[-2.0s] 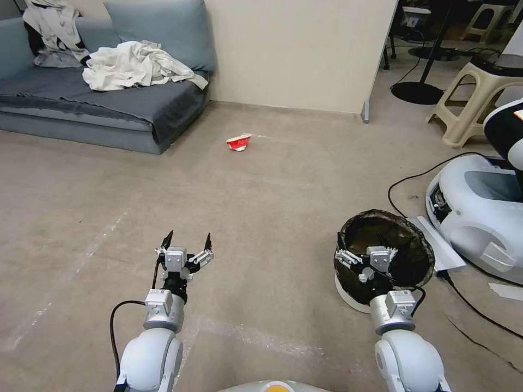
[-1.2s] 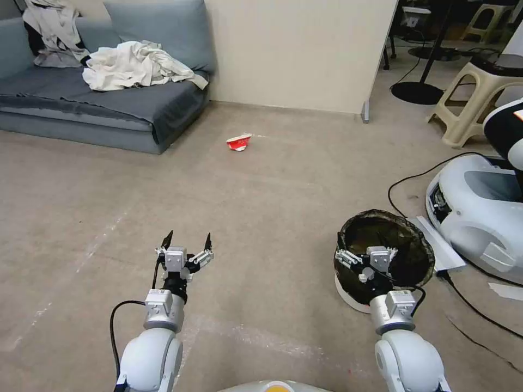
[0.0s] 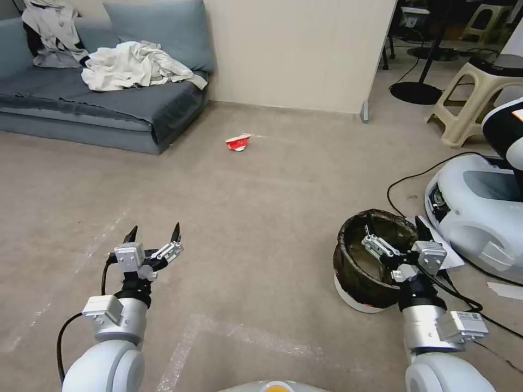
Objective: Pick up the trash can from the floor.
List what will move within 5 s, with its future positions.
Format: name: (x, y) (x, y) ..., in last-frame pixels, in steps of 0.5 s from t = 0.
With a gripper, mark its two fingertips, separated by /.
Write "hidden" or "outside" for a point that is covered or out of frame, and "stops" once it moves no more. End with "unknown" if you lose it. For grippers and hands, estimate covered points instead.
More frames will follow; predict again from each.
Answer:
trash can with black liner: (383, 261) (362, 252) (313, 240) (299, 238) (295, 245) (298, 263) (299, 270) stops
robot's left gripper: (138, 227)/(180, 223) (146, 231)/(187, 227) (148, 231)/(188, 228) (148, 231)/(188, 228) (150, 231)/(190, 228) (151, 231)/(191, 228) (167, 226)/(205, 226) (214, 227)/(246, 230) (232, 232)/(264, 233) (234, 233)/(265, 234) (236, 240)/(267, 242)

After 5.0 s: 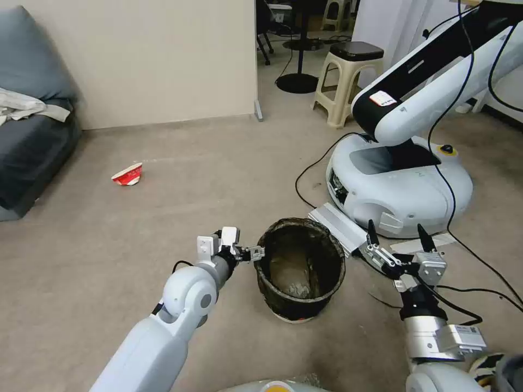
trash can with black liner: (299, 270) (299, 270) (299, 270) (299, 270) (299, 270) (299, 269) (298, 269) (296, 266) (292, 262) (286, 256) (275, 246)
robot's left gripper: (236, 240)/(267, 242) (242, 248)/(273, 250) (246, 251)/(277, 254) (249, 253)/(278, 255) (251, 255)/(277, 256) (255, 255)/(270, 256) (262, 257)/(263, 257) (261, 255)/(261, 255) (257, 249)/(258, 249) (247, 241)/(248, 241) (236, 233)/(236, 233)

